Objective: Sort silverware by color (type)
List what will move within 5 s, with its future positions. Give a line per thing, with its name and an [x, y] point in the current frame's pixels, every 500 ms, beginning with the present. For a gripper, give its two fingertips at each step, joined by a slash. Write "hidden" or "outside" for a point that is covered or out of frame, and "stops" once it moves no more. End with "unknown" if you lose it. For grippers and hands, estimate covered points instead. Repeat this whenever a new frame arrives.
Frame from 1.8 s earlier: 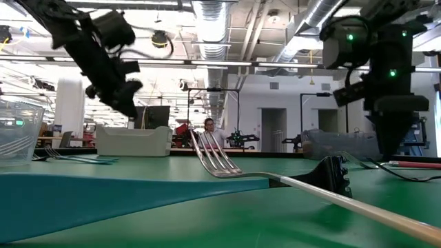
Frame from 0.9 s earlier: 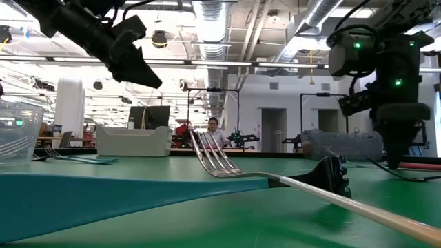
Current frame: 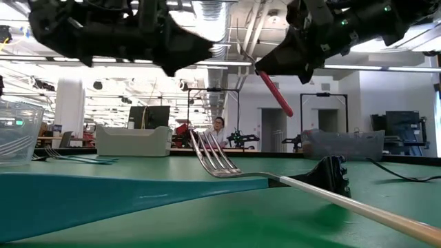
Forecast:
red-handled fork: [267, 79] [271, 75] [261, 98] [257, 134] [268, 160] [281, 164] [290, 161] [266, 153] [214, 128] [150, 106] [133, 118]
robot's left gripper: [212, 54]/[212, 46] [253, 39]/[249, 31] [249, 49]/[249, 48] [249, 47]/[249, 47] [240, 95]/[240, 95] [257, 152]/[254, 157] [259, 174]/[255, 177] [247, 164]/[247, 164] [199, 131]/[198, 131] [132, 103]/[132, 103] [113, 115]/[113, 116]
robot's right gripper: [257, 67]/[258, 69] [261, 60]/[260, 63] [261, 56]/[261, 62] [260, 59]/[259, 65] [266, 87]/[268, 93] [275, 96]/[278, 102] [285, 108]/[288, 113] [290, 112]/[293, 117] [293, 110]/[296, 115] [291, 109]/[294, 113] [290, 108]/[293, 113]

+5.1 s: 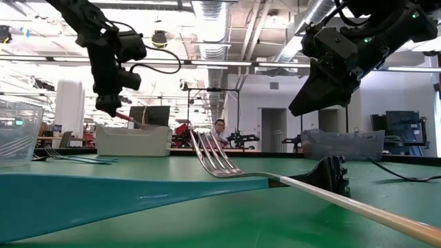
red-handled fork: [132, 122] [120, 136] stops
teal-handled fork: [81, 158] [81, 158] [81, 158] [81, 158] [81, 158] [85, 156] [96, 152] [153, 122] [212, 85] [229, 81] [236, 76]
robot's left gripper: [112, 115]/[113, 116] [111, 104]/[112, 111] [125, 98]/[122, 97] [101, 131]/[96, 134] [90, 142]/[83, 146] [82, 156]/[74, 162] [85, 160]/[84, 160] [154, 125]/[154, 125] [216, 80]/[216, 80] [232, 75]/[232, 75] [237, 74]/[237, 74]
robot's right gripper: [290, 108]/[293, 113] [287, 107]/[290, 112] [277, 101]/[281, 106] [277, 101]/[281, 106] [288, 114]/[291, 118] [288, 112]/[291, 116] [290, 112]/[293, 116] [265, 96]/[269, 102] [236, 66]/[243, 81] [233, 48]/[238, 62] [236, 59]/[236, 60]

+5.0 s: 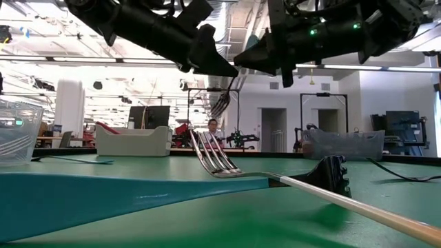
teal-handled fork: [236, 76] [284, 84] [322, 97] [333, 123] [336, 149] stops
teal-handled fork: [72, 160] [72, 160] [72, 160] [72, 160] [72, 160] [72, 160] [72, 160] [72, 160] [70, 160] [119, 137] [181, 108]
robot's left gripper: [237, 74]/[237, 74] [230, 89]/[232, 89] [227, 92]/[229, 93] [224, 95]/[226, 95] [221, 99]/[223, 100] [209, 110]/[211, 112] [145, 111]/[144, 113] [78, 156]/[74, 158] [63, 163]/[61, 165] [110, 154]/[110, 155] [189, 104]/[189, 104]
robot's right gripper: [236, 59]/[236, 60] [274, 79]/[275, 79] [313, 91]/[313, 91] [324, 103]/[330, 97] [311, 111]/[319, 105] [306, 120]/[314, 118] [281, 97]/[286, 101] [278, 82]/[282, 88] [278, 83]/[281, 89] [279, 79]/[283, 88] [255, 85]/[262, 95]

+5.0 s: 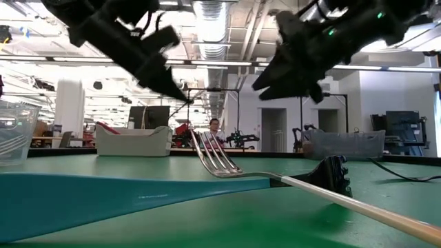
teal-handled fork: [181, 108] [205, 81] [225, 87] [231, 84] [244, 85] [304, 81] [330, 108] [344, 138] [343, 149] stops
robot's left gripper: [189, 104]/[189, 104] [216, 68]/[216, 68] [227, 76]/[227, 76] [233, 70]/[233, 70] [231, 73]/[231, 73] [226, 83]/[228, 82] [223, 89]/[225, 89] [221, 94]/[223, 94] stops
robot's right gripper: [255, 85]/[262, 95] [234, 63]/[241, 75] [231, 52]/[238, 64] [232, 54]/[236, 62] [236, 59]/[236, 59] [296, 64]/[296, 64] [323, 88]/[323, 87] [324, 104]/[330, 98] [312, 107]/[316, 104] [331, 114]/[333, 116] [398, 153]/[390, 152]

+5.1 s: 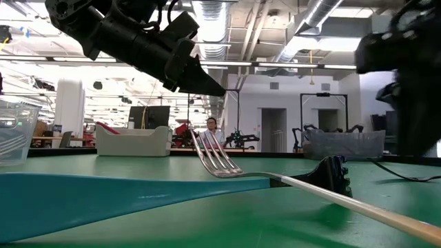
teal-handled fork: [426, 178] [428, 179] [420, 166] [370, 114] [318, 110] [292, 99] [277, 88] [273, 83] [272, 79] [267, 83] [271, 83]
robot's left gripper: [222, 94]/[224, 93] [222, 93]/[224, 92] [222, 93]/[223, 93] [229, 80]/[231, 79] [230, 75]/[235, 69] [233, 66]/[242, 54] [235, 64]/[244, 51] [238, 59]/[247, 47] [240, 61]/[241, 60] [241, 63]/[241, 63] [244, 58]/[244, 58]
robot's right gripper: [412, 156]/[400, 155] outside [434, 172]/[433, 172] [352, 109]/[352, 109] [305, 105]/[305, 105] [279, 90]/[279, 90] [268, 82]/[269, 82] [260, 71]/[260, 71] [260, 71]/[260, 71] [257, 74]/[259, 75] [251, 85]/[254, 87]

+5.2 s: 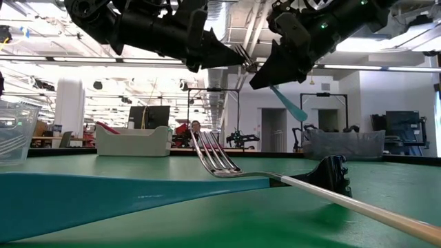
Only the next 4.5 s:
teal-handled fork: [271, 84] [267, 93] [271, 95] [316, 91] [336, 112] [323, 131] [318, 138] stops
robot's left gripper: [243, 61]/[243, 61] [242, 66]/[242, 66] [239, 72]/[239, 72] [223, 93]/[226, 94] [221, 96]/[224, 97] [221, 96]/[224, 97] [221, 96]/[224, 97] [222, 96]/[225, 96] [225, 91]/[228, 91] [225, 90]/[228, 90]
robot's right gripper: [251, 85]/[253, 87] [252, 86]/[254, 88] [261, 94]/[261, 95] [305, 90]/[305, 90] [324, 110]/[324, 110] [324, 115]/[325, 111] [326, 124]/[330, 122] [350, 132]/[351, 133] [435, 138]/[431, 142] outside

